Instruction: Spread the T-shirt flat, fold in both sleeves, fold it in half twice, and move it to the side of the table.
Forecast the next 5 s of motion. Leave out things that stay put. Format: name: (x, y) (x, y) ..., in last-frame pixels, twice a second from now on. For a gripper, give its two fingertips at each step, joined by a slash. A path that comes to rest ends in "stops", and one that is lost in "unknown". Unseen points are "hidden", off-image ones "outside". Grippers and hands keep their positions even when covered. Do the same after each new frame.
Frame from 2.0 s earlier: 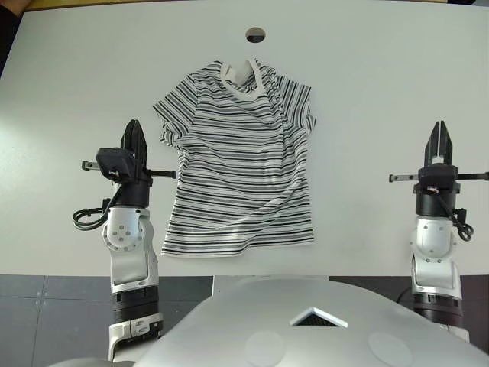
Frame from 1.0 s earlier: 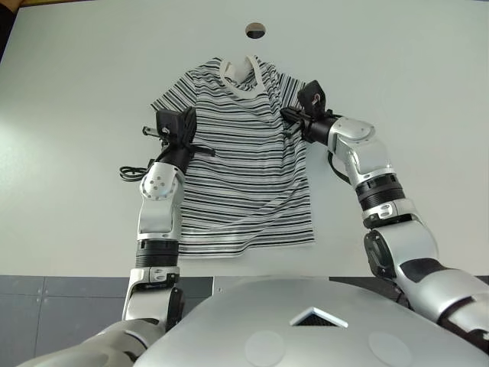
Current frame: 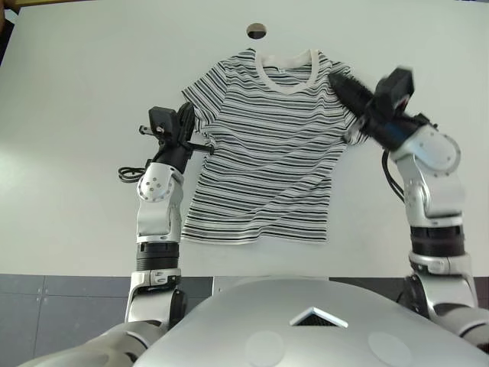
black and white striped T-shirt: (269, 145) (270, 146) (272, 149) (296, 176) stops
left gripper: (188, 102)/(192, 103) (183, 109)/(186, 110) (187, 110)/(190, 112) (186, 112)/(189, 113) (182, 108)/(198, 109) (198, 112)/(212, 115) (210, 111)/(213, 114) (241, 94)/(245, 97) (260, 106)/(268, 113) (253, 109)/(264, 117) (230, 106)/(240, 111)
right gripper: (329, 77)/(332, 73) (302, 219)/(302, 216) (327, 237)/(327, 234) (366, 268)/(365, 265) (337, 148)/(338, 143) (334, 139)/(336, 134) (338, 131)/(340, 125) (367, 115)/(371, 110) (385, 116)/(398, 111) (387, 117)/(403, 111) (373, 112)/(384, 106)

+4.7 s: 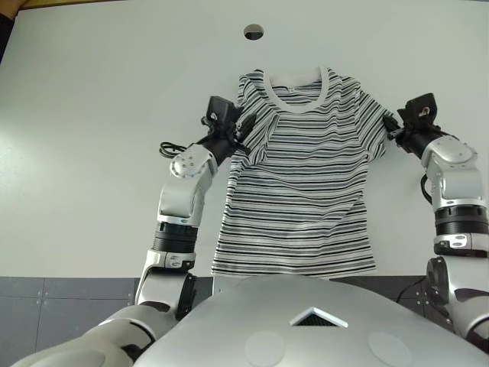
black and white striped T-shirt: (299, 175) (297, 176) (296, 177) (293, 180) (293, 180) (293, 180) (293, 180) (293, 180) (290, 186) (287, 197) (284, 195)
left gripper: (243, 108)/(256, 115) (222, 105)/(230, 109) (206, 104)/(210, 105) (212, 106)/(216, 107) (199, 86)/(202, 86) (186, 175)/(190, 192) (209, 214)/(210, 235) (230, 227)/(228, 249) (229, 242)/(228, 260) (217, 269)/(217, 278) (212, 255)/(212, 259)
right gripper: (384, 116)/(398, 110) (367, 109)/(374, 104) (345, 103)/(348, 99) (307, 106)/(309, 102) (307, 95)/(320, 80) (364, 218)/(361, 204) (379, 229)/(373, 213) (367, 246)/(357, 230) (360, 258)/(350, 246) (360, 268)/(354, 260) (354, 246)/(353, 241)

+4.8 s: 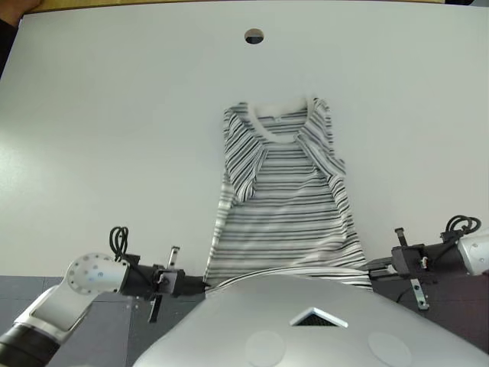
black and white striped T-shirt: (284, 203) (283, 182) (281, 161) (279, 156) (278, 151) (278, 151) (277, 151) (278, 175) (280, 186) stops
left gripper: (210, 284)/(210, 288) (215, 211)/(215, 215) (219, 138)/(220, 141) (198, 113)/(201, 116) (190, 103)/(195, 105) (238, 149)/(241, 152) (255, 176)/(257, 179) (238, 166)/(239, 170) (237, 161)/(239, 169) (226, 190)/(228, 208) (225, 201)/(224, 223)
right gripper: (359, 274)/(357, 268) (347, 206)/(347, 199) (335, 138)/(338, 130) (345, 108)/(350, 102) (347, 88)/(353, 84) (315, 110)/(318, 107) (304, 127)/(305, 124) (314, 189)/(314, 186) (319, 220)/(316, 214) (343, 227)/(336, 211) (333, 231)/(321, 217)

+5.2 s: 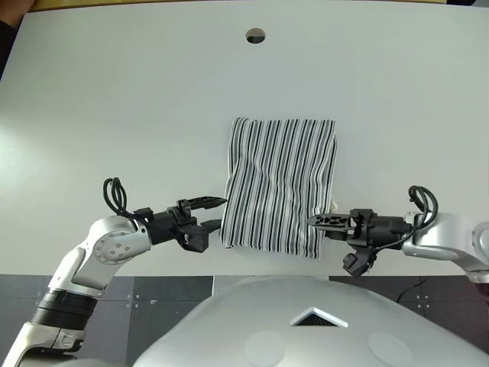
black and white striped T-shirt: (280, 186) (280, 186) (280, 186) (280, 186) (280, 186) (282, 180) (284, 160) (284, 151) (283, 143) stops
left gripper: (228, 200)/(225, 222) (227, 201)/(224, 223) (227, 202)/(225, 223) (234, 205)/(229, 225) (239, 216)/(235, 222) (244, 206)/(240, 213) (239, 168)/(239, 175) (246, 141)/(246, 149) (236, 121)/(237, 129) (226, 109)/(226, 115) (189, 74)/(193, 80)
right gripper: (320, 232)/(306, 221) (332, 221)/(320, 211) (338, 215)/(328, 206) (323, 230)/(311, 220) (316, 231)/(308, 225) (320, 219)/(313, 210) (322, 179)/(322, 170) (316, 151)/(320, 143) (329, 116)/(332, 110) (348, 81)/(348, 75) (287, 95)/(290, 91)

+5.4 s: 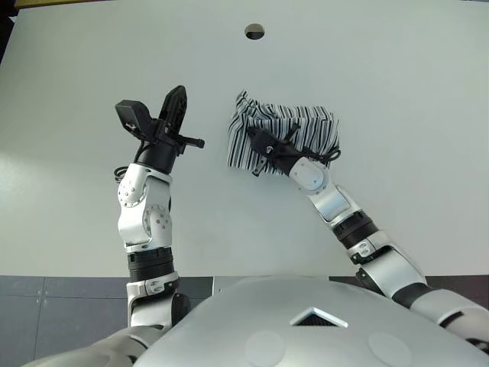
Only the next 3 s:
black and white striped T-shirt: (283, 140) (283, 137) (284, 135) (298, 136) (391, 148) (408, 154) (408, 154)
left gripper: (181, 86)/(185, 91) (187, 87)/(191, 93) (187, 87)/(191, 93) (186, 87)/(190, 92) (180, 85)/(184, 90) (170, 89)/(174, 94) (131, 110)/(135, 111)
right gripper: (248, 131)/(251, 128) (254, 120)/(258, 117) (258, 117)/(261, 113) (276, 117)/(279, 113) (375, 124)/(379, 120) (418, 73)/(423, 69) (468, 135)/(474, 134)

